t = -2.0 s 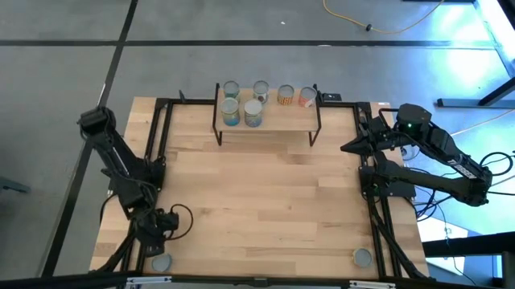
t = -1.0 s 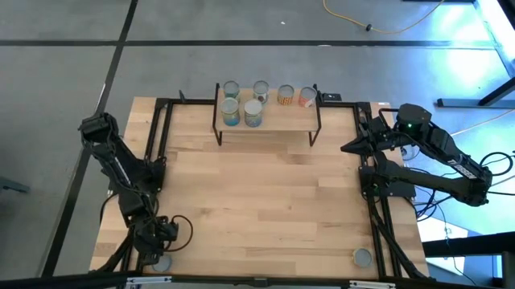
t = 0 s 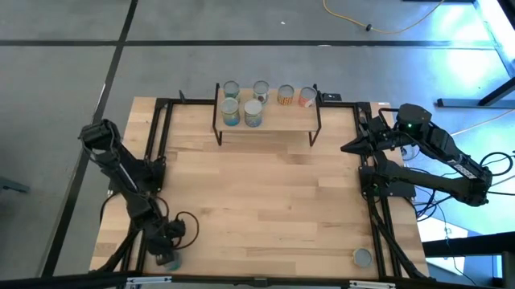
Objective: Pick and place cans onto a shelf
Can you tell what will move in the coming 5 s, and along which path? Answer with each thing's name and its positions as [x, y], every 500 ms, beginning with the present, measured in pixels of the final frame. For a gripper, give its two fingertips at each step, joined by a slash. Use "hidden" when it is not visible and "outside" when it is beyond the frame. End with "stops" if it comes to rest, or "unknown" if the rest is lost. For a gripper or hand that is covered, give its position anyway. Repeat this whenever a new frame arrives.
short teal can: [171, 261] [218, 231] [265, 172] [291, 138] [295, 135] hidden hidden hidden hidden hidden [277, 193]
robot's left gripper: [171, 251]/[171, 251] [214, 224]/[214, 224] [259, 157]/[259, 157] [290, 128]/[290, 128] [288, 120]/[288, 120] [276, 160]/[276, 160] [275, 181]/[275, 181] [274, 186]/[274, 186] [276, 186]/[277, 188] [283, 189]/[284, 192] [282, 163]/[283, 166]
robot's right gripper: [340, 149]/[340, 149] [340, 149]/[340, 149] [340, 149]/[340, 149] [339, 145]/[339, 145] [339, 144]/[338, 144] [339, 144]/[338, 144] [339, 144]/[338, 144] [339, 144]/[339, 144] [339, 144]/[339, 144] [339, 144]/[339, 143] [331, 143]/[331, 143]

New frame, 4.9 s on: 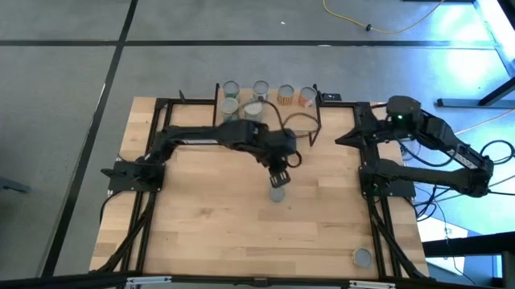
robot's left gripper: [284, 167]/[285, 170] [257, 154]/[258, 157] [240, 150]/[240, 151] [222, 155]/[222, 156] [212, 158]/[212, 159] [205, 157]/[205, 158] [202, 158]/[202, 159] [202, 159]/[202, 160] stops
robot's right gripper: [335, 143]/[335, 142] [318, 154]/[318, 153] [303, 156]/[303, 156] [297, 163]/[297, 163] [288, 167]/[288, 165] [288, 191]/[286, 186] [282, 199]/[280, 195] [279, 203]/[277, 199] [278, 204]/[276, 199] [275, 201]/[274, 198] [272, 196]/[272, 196]

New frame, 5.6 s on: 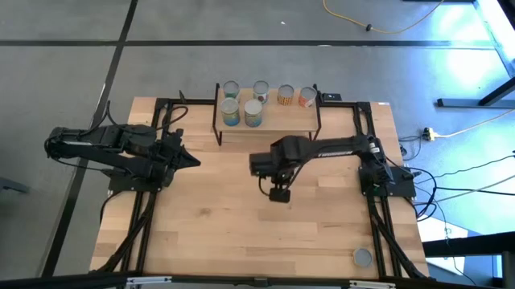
robot's left gripper: [201, 164]/[201, 165] [201, 163]/[201, 164] [203, 153]/[203, 153] [202, 143]/[202, 144] [202, 142]/[202, 143] [202, 142]/[202, 143] [202, 145]/[202, 146] [202, 154]/[202, 154] stops
robot's right gripper: [278, 181]/[278, 181] [275, 143]/[275, 143] [280, 120]/[280, 120] [277, 124]/[277, 124] [277, 125]/[277, 123] [282, 116]/[282, 114] [283, 125]/[284, 123] [307, 140]/[307, 139] [340, 162]/[340, 161] [366, 206]/[366, 206] [368, 220]/[368, 219]

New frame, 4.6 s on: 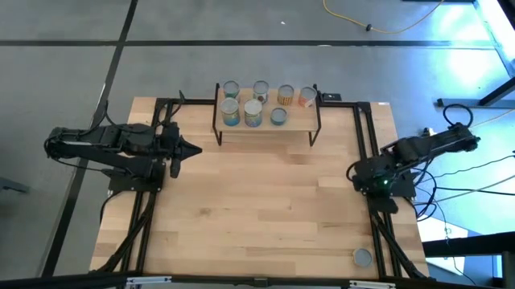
short yellow can: [362, 258] [362, 258] [362, 258] [362, 258] [362, 258] [362, 258] [361, 257] [352, 254] hidden hidden hidden
robot's left gripper: [203, 151]/[203, 151] [203, 151]/[203, 151] [203, 151]/[203, 151] [203, 149]/[203, 150] [203, 149]/[203, 150] [203, 149]/[203, 149] [204, 148]/[204, 149] [204, 148]/[204, 149] [202, 161]/[202, 162] [200, 168]/[200, 169] [202, 159]/[202, 160]
robot's right gripper: [370, 212]/[370, 212] [365, 221]/[365, 220] [367, 227]/[365, 224] [368, 239]/[366, 236] [362, 249]/[360, 246] [364, 252]/[362, 249] [362, 251]/[361, 248] [353, 251]/[353, 250] [331, 226]/[331, 226] [315, 165]/[315, 165] [311, 123]/[311, 122]

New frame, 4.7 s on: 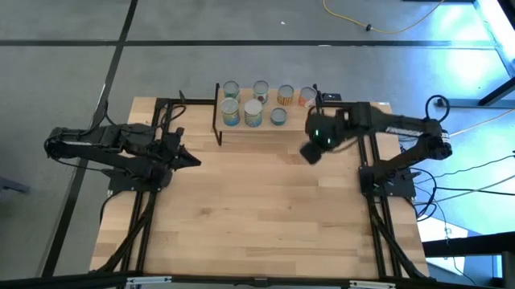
robot's left gripper: [201, 164]/[201, 165] [203, 156]/[203, 157] [203, 155]/[203, 155] [203, 154]/[203, 155] [203, 154]/[203, 155] [203, 154]/[203, 154] [203, 150]/[203, 150] [182, 145]/[182, 145] [157, 142]/[157, 142] [170, 155]/[170, 155] [185, 168]/[185, 168]
robot's right gripper: [314, 148]/[314, 148] [310, 120]/[310, 119] [310, 114]/[310, 114] [309, 114]/[311, 112] [308, 112]/[310, 110] [304, 109]/[305, 107] [300, 116]/[300, 116] [323, 129]/[323, 129] [331, 148]/[331, 148] [335, 156]/[335, 156] [324, 169]/[324, 169]

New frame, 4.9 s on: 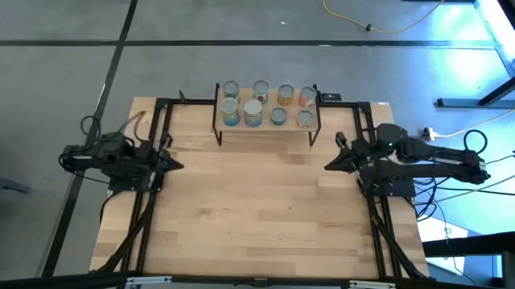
robot's left gripper: [183, 167]/[183, 167] [189, 169]/[189, 169] [199, 178]/[199, 178] [201, 180]/[201, 180] [201, 179]/[201, 179] [203, 175]/[203, 175] stops
robot's right gripper: [326, 168]/[326, 168] [321, 172]/[321, 172] [319, 177]/[319, 177] [318, 178]/[318, 178] [315, 174]/[315, 174] stops

